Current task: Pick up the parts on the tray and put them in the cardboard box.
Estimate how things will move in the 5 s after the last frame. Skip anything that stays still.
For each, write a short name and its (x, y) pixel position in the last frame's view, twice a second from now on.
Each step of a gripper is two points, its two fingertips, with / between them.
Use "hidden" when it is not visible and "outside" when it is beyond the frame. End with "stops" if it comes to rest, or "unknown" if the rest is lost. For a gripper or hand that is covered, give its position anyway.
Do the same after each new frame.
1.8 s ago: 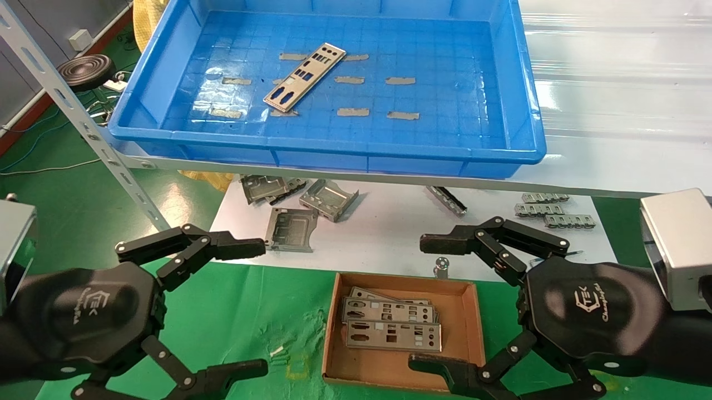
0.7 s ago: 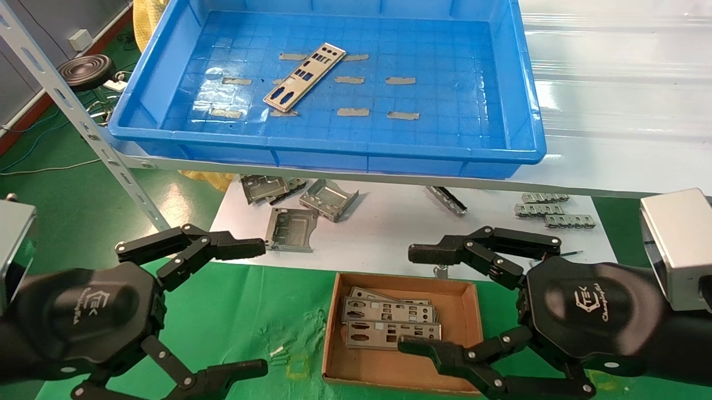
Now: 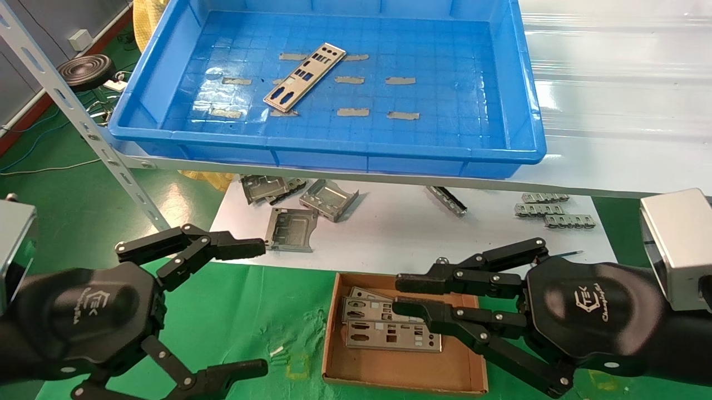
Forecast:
perforated metal I/O plate: (305, 78) (305, 78) (305, 78) (305, 78) (305, 78) (305, 78) (306, 78) (312, 72) (318, 67) (334, 87) (370, 216)
robot's left gripper: (261, 354)/(259, 257) (279, 295)/(270, 212) (338, 111)/(313, 67) (336, 77)/(303, 49) (338, 78)/(304, 51) (337, 86)/(306, 58) (338, 85)/(312, 61) (335, 71)/(320, 57) (337, 35)/(324, 23) (360, 78)/(352, 59) (385, 206)/(385, 181)
robot's right gripper: (430, 310)/(431, 284) (429, 299)/(429, 294) (429, 299)/(429, 294) (429, 299)/(429, 294) (429, 301)/(429, 292) (432, 317)/(433, 278) (440, 338)/(441, 264) (447, 348)/(447, 257) stops

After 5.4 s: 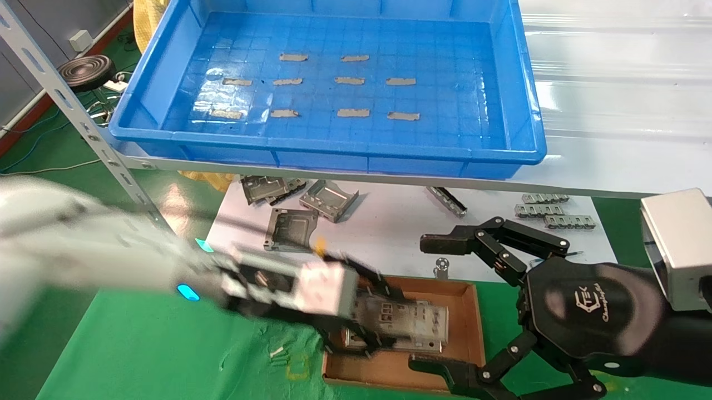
robot's left gripper: (406, 306)/(407, 284) (417, 324)/(418, 304) (413, 323)/(416, 300) (423, 334)/(421, 290) (423, 345)/(416, 284) (404, 329)/(393, 266) (366, 311)/(354, 246) (319, 311)/(309, 238) (272, 340)/(268, 250) (256, 363)/(255, 262) (260, 356)/(258, 258)

